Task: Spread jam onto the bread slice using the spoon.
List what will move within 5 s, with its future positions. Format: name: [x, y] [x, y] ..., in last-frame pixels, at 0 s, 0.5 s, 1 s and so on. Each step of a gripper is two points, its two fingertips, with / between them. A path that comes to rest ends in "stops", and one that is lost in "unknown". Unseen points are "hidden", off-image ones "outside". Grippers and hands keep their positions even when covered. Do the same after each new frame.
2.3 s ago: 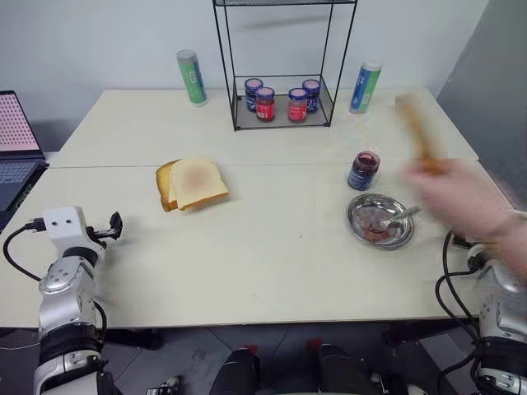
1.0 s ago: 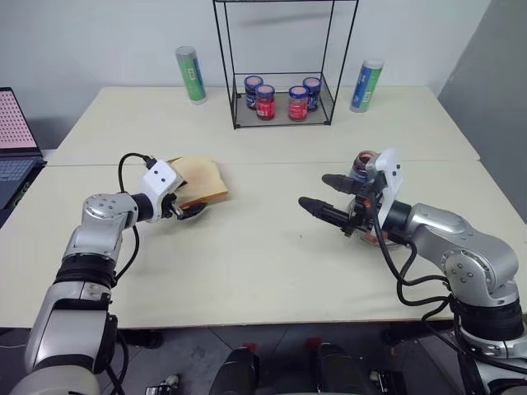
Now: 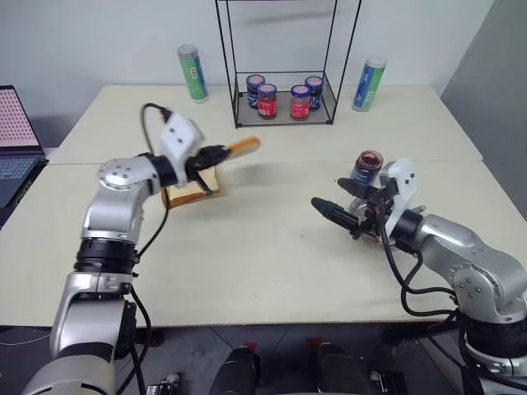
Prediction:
white bread slice: [233, 151] [280, 221] [276, 218] stops
metal spoon: [397, 218] [397, 218] [393, 219] [393, 219] [390, 218] [386, 216] [388, 216] [384, 155] [382, 134] [375, 143] [376, 144]
left gripper: [231, 152]/[226, 147] [278, 235]/[277, 229] [262, 240]/[257, 212] [295, 238]/[285, 204] [307, 237]/[296, 201] [314, 235]/[302, 198] [313, 233]/[301, 197] [314, 209]/[297, 178] [321, 192]/[301, 163] stops
right gripper: [311, 201]/[337, 181] [315, 211]/[344, 193] [357, 212]/[389, 206] [406, 208]/[409, 199] [409, 207]/[407, 197] [401, 207]/[399, 196] [404, 205]/[401, 194] [404, 136]/[402, 124] [396, 116]/[393, 102] [381, 125]/[376, 114] [386, 127]/[383, 115]

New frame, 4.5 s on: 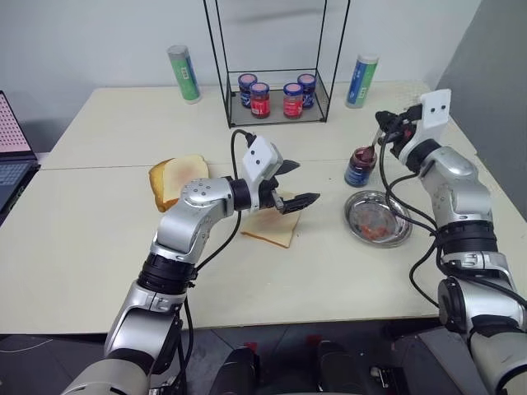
metal spoon: [375, 143] [376, 144] [378, 145] [379, 144] [381, 138] [388, 135] [381, 129] [299, 152] [272, 199] [283, 193] [294, 187]
left gripper: [320, 195]/[300, 165] [320, 195]/[300, 165] [320, 195]/[300, 165] [320, 195]/[300, 165] [320, 195]/[300, 165] [320, 195]/[300, 165] [307, 202]/[287, 172] [250, 243]/[229, 212] [239, 253]/[213, 226] [240, 243]/[215, 217] [242, 234]/[216, 208]
right gripper: [381, 125]/[376, 114] [386, 127]/[383, 115] [392, 129]/[389, 117] [394, 128]/[392, 115] [396, 121]/[394, 108] [408, 119]/[407, 106] [410, 117]/[410, 104] [310, 128]/[306, 114] [273, 184]/[267, 172] [285, 179]/[280, 167] [297, 174]/[292, 162]

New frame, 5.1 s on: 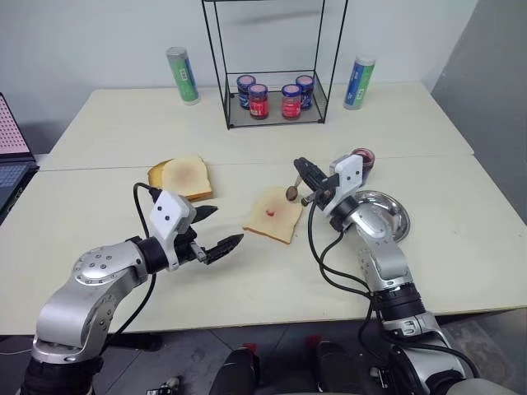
metal spoon: [296, 184] [292, 197] [295, 199] [301, 179] [287, 203] [305, 201] [301, 191] [296, 199] [337, 177] [386, 196] [389, 210]
left gripper: [244, 235]/[218, 208] [246, 236]/[220, 210] [249, 234]/[224, 207] [252, 235]/[227, 207] [251, 235]/[226, 207] [251, 235]/[226, 207] [250, 233]/[226, 206] [252, 231]/[228, 204] [275, 222]/[258, 187] [318, 234]/[307, 197] [324, 240]/[314, 204]
right gripper: [300, 171]/[295, 160] [306, 186]/[304, 173] [313, 186]/[311, 174] [321, 165]/[319, 152] [302, 190]/[301, 179] [320, 187]/[318, 175] [317, 176]/[315, 164] [311, 186]/[308, 174] [359, 160]/[357, 145] [407, 183]/[406, 170] [409, 202]/[407, 188]

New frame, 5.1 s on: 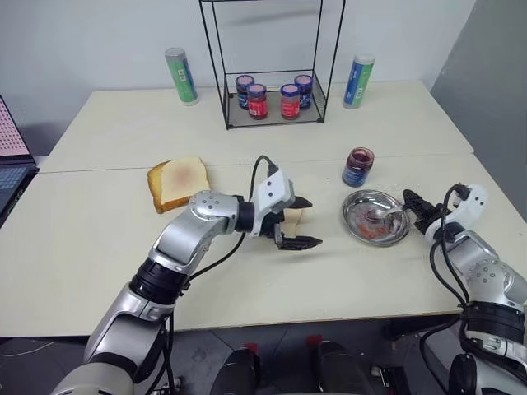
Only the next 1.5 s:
metal spoon: [388, 211] [408, 208] [393, 211] [393, 214]
left gripper: [323, 241]/[313, 205] [318, 238]/[308, 202] [311, 237]/[300, 202] [304, 236]/[293, 200]
right gripper: [407, 205]/[404, 191] [406, 184]/[434, 190] [384, 205]/[413, 193] [385, 211]/[415, 193]

